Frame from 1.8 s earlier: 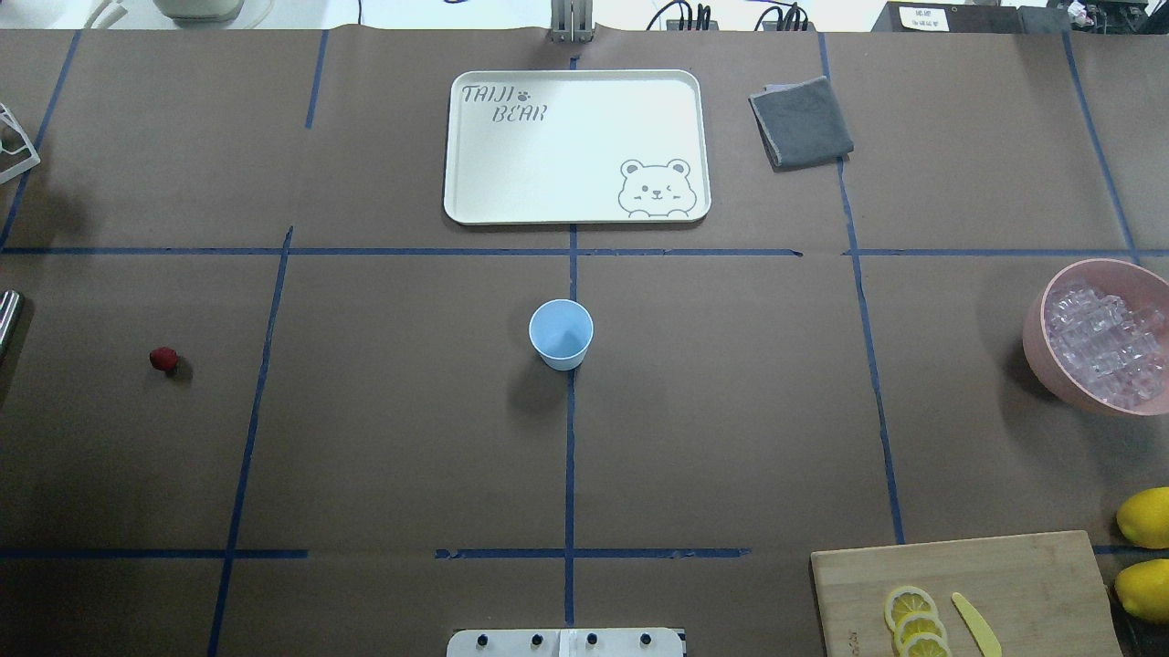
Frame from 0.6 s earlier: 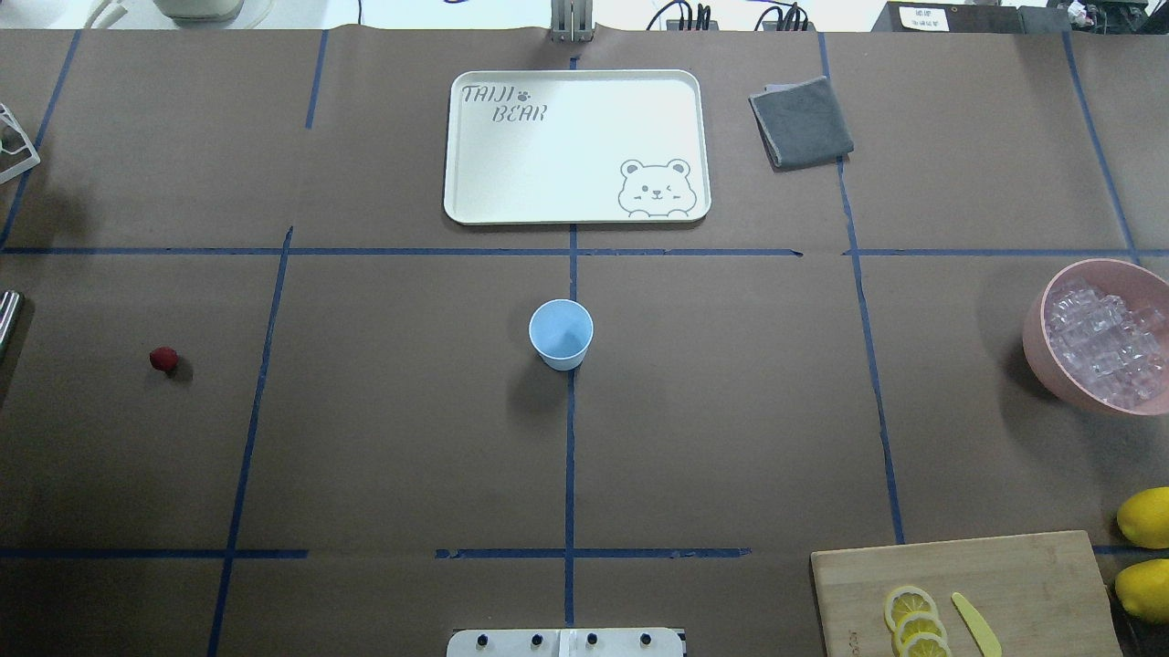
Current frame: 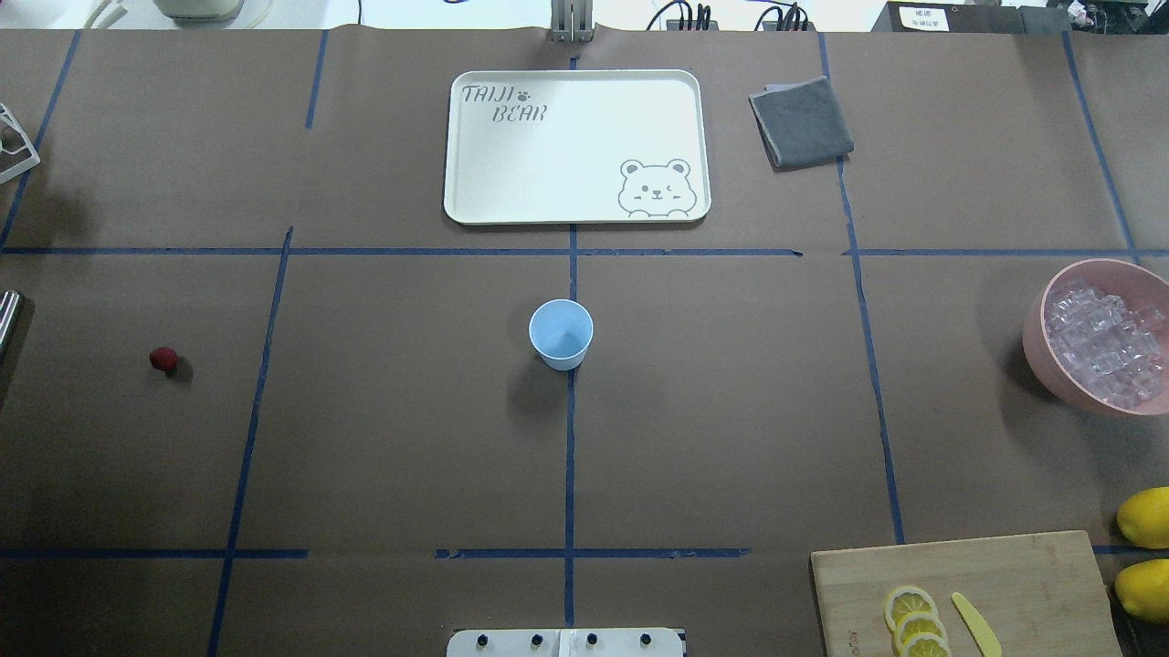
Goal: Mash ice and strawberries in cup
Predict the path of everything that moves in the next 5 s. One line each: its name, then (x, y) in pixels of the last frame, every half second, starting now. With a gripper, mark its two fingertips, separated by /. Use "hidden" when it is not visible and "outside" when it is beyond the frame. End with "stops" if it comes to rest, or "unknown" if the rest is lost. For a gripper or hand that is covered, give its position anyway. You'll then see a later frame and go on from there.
clear ice cube: (1103, 370) (1103, 370) (1103, 370) (1103, 370) (1103, 370) (1103, 370) (1103, 370) (1103, 370) (1101, 368) (1089, 353) (1069, 330)
robot's right gripper: outside outside outside (1128, 331)/outside (1099, 352)/(1167, 371) (1090, 362)/(1158, 383) (1084, 367)/(1149, 386) (1079, 362)/(1138, 379) (1083, 364)/(1127, 377) (1088, 363)/(1105, 368) (1056, 328)/(1074, 334)

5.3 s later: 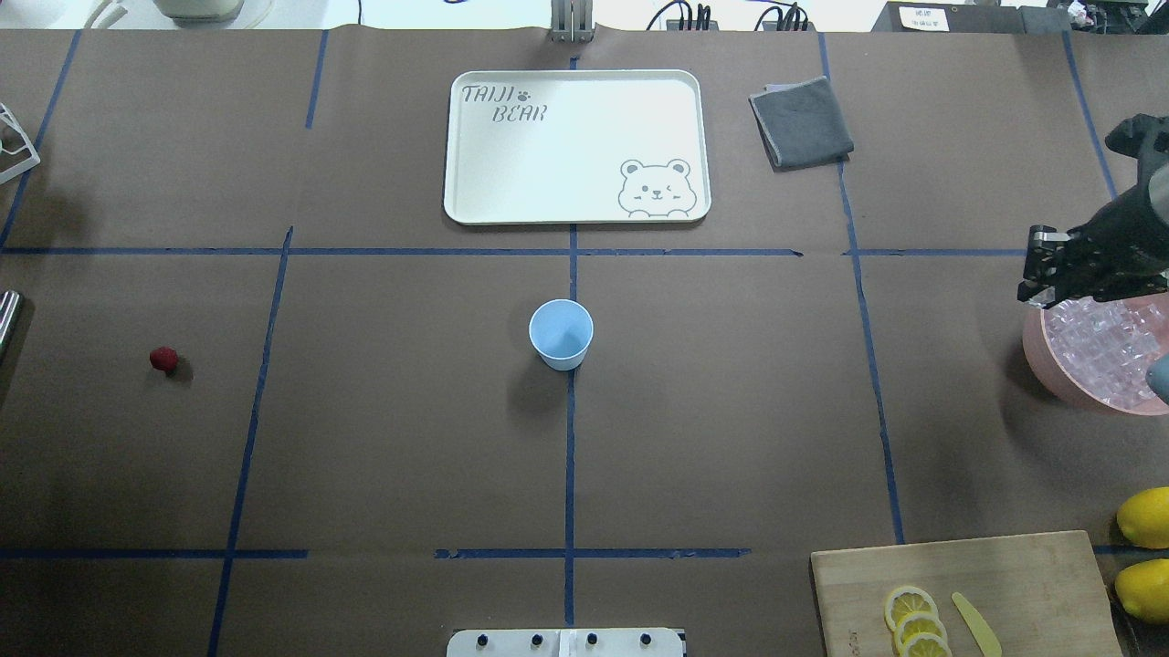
clear ice cube: (1039, 299) (851, 299) (704, 308) (586, 317) (574, 329) (570, 339) stops
robot's right gripper: (1021, 298)/(1039, 304) (835, 292)/(853, 298) (654, 314)/(671, 319) (575, 316)/(590, 323) (558, 322)/(575, 330) (533, 304)/(584, 329) (632, 258)/(693, 294) (922, 287)/(994, 307) (1121, 349)/outside (1142, 370)/outside (1132, 365)/outside

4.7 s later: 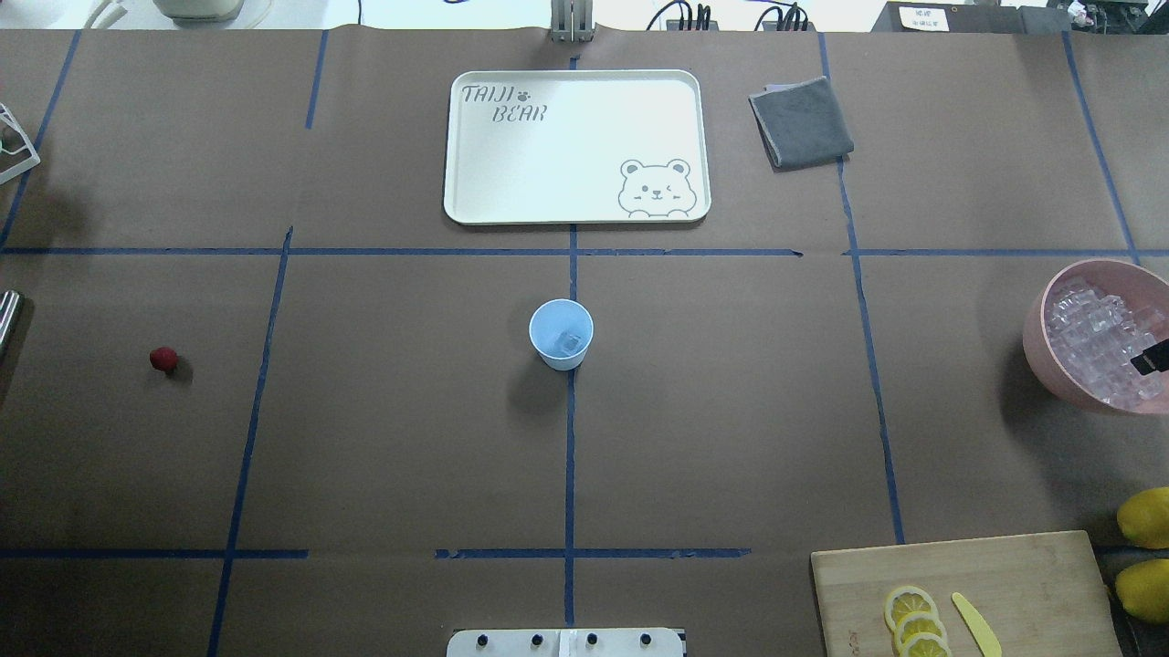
clear ice cube: (1125, 363) (1125, 363) (1125, 363) (1125, 363) (1125, 363) (1127, 353) (1108, 341) (951, 324) (786, 309) (691, 315) (596, 321)
robot's right gripper: (1135, 365)/outside (1127, 370)/outside (1122, 374)/outside (1115, 369)/(1163, 345) (1118, 365)/(1150, 348) (1124, 350)/(1138, 343) (1107, 338)/(1122, 333) (982, 298)/(998, 300) (746, 307)/(763, 314) (585, 308)/(601, 317) (554, 317)/(570, 326)

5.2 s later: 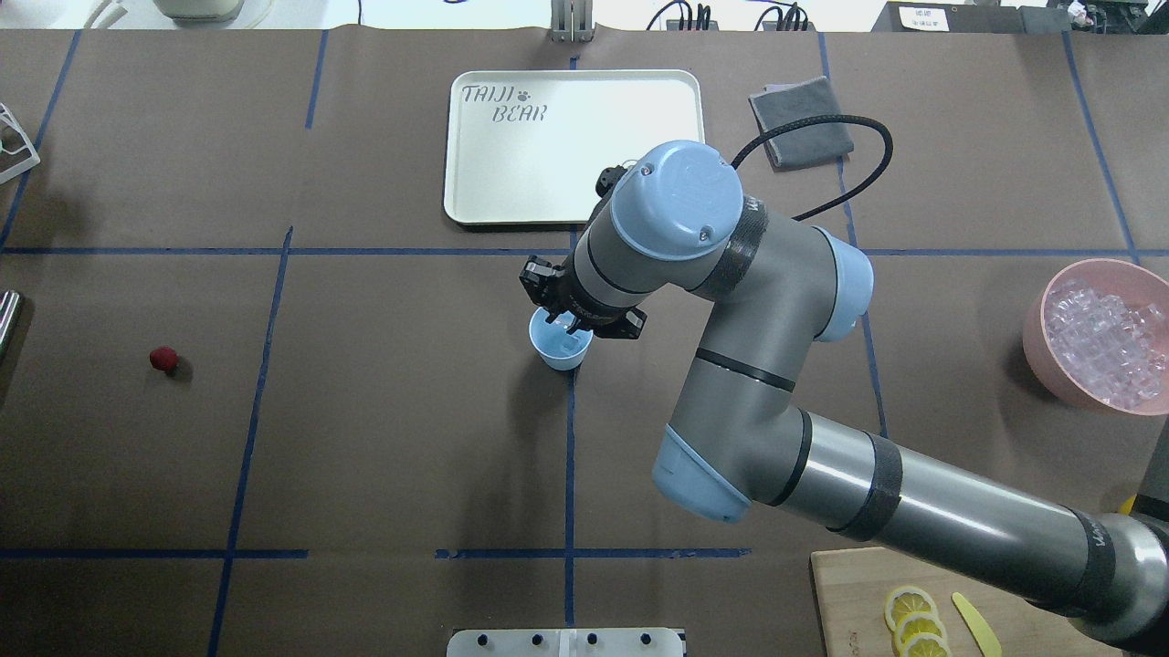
robot's right gripper: (553, 318)/(569, 327) (543, 314)/(576, 331) (574, 300)/(629, 328) (804, 305)/(875, 328) (1035, 326)/(1106, 318) (1094, 328)/(1161, 309) (1088, 326)/(1151, 304) (1086, 320)/(1147, 298) (1082, 320)/(1142, 299) (1079, 328)/(1135, 308) (1074, 332)/(1124, 314)

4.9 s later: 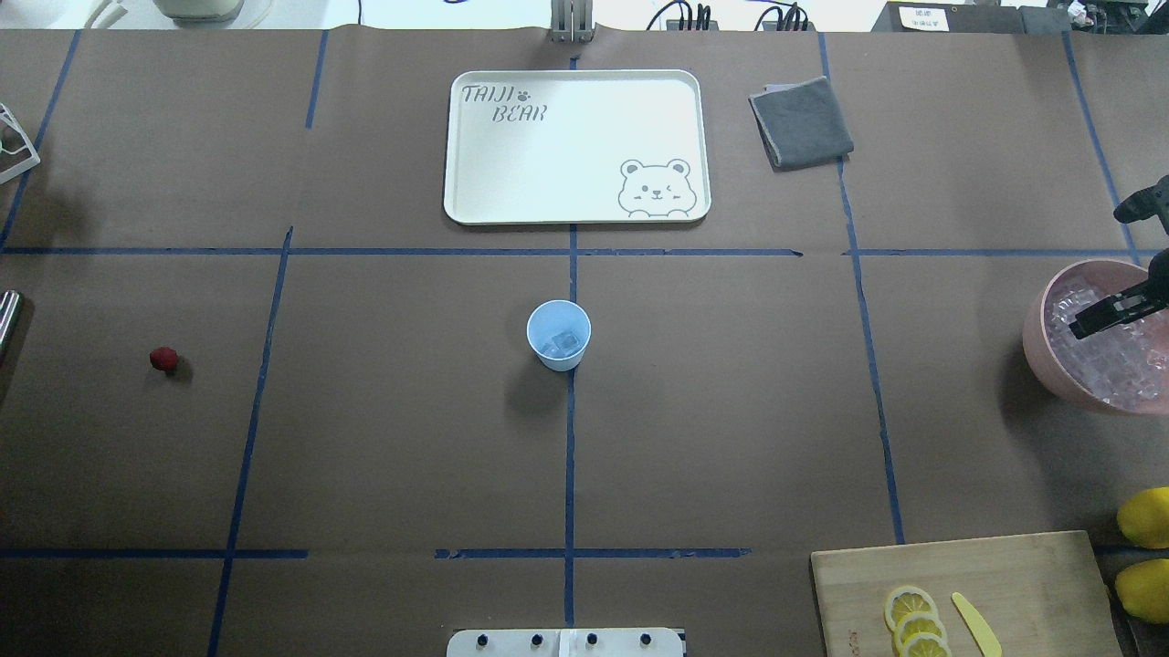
clear ice cube: (1090, 332) (1089, 330) (1075, 317) (902, 300) (730, 288) (591, 319) (550, 331) (550, 345) stops
robot's left gripper: outside outside outside outside outside outside outside outside outside outside (53, 346)/(117, 344)
robot's right gripper: (1074, 332)/(1127, 313) (1087, 330)/(1105, 323) (1069, 305)/(1084, 300) (929, 255)/(945, 257) (717, 285)/(734, 291) (572, 312)/(588, 320) (548, 322)/(564, 329) (532, 316)/(577, 336) (568, 287)/(636, 320) (781, 263)/(854, 292) (986, 285)/(1062, 294)

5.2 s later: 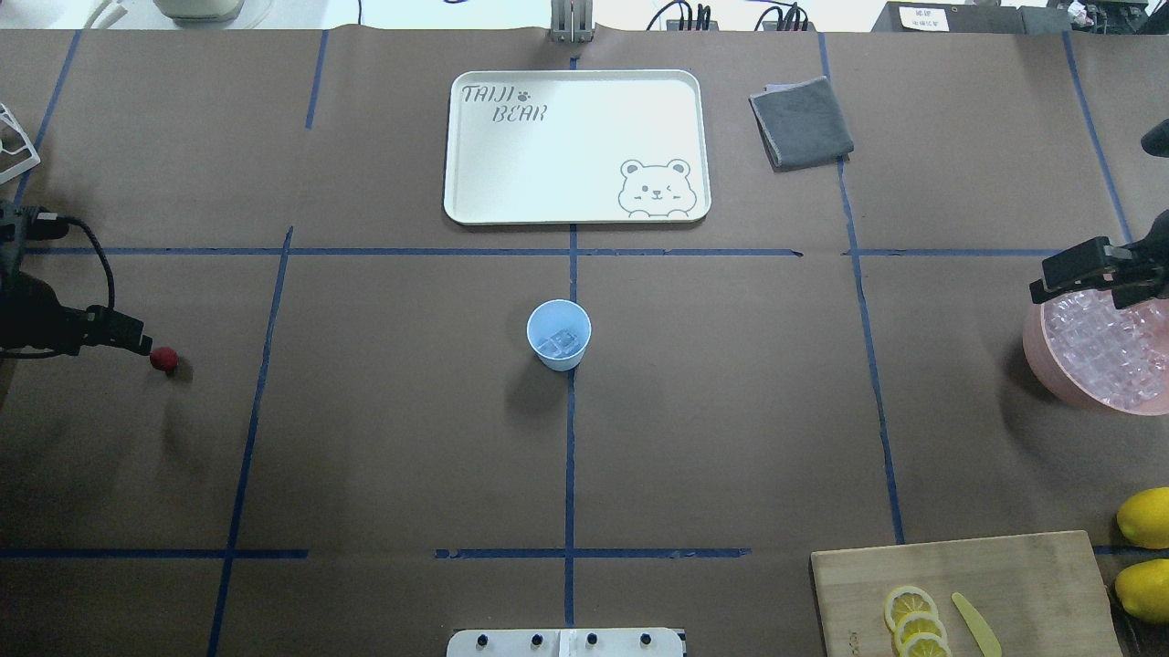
red strawberry: (164, 360) (164, 360) (164, 360) (164, 360) (164, 360) (164, 360) (231, 326) (402, 322) (524, 340) (564, 340) (563, 320)
robot's left gripper: (86, 350)/(152, 349) (129, 354)/(194, 357) (134, 357)/(198, 360) (138, 360)/(202, 363) (143, 359)/(205, 363) (162, 360)/(197, 362) (220, 334)/(242, 334) (407, 325)/(429, 320) (546, 344)/(569, 339) (559, 334)/(583, 328) (555, 320)/(579, 315)
robot's right gripper: (1034, 295)/(1110, 300) (1082, 308)/(1158, 307) (1084, 307)/(1161, 307) (1084, 306)/(1161, 306) (1082, 305)/(1159, 305) (1082, 304)/(1159, 304) stops

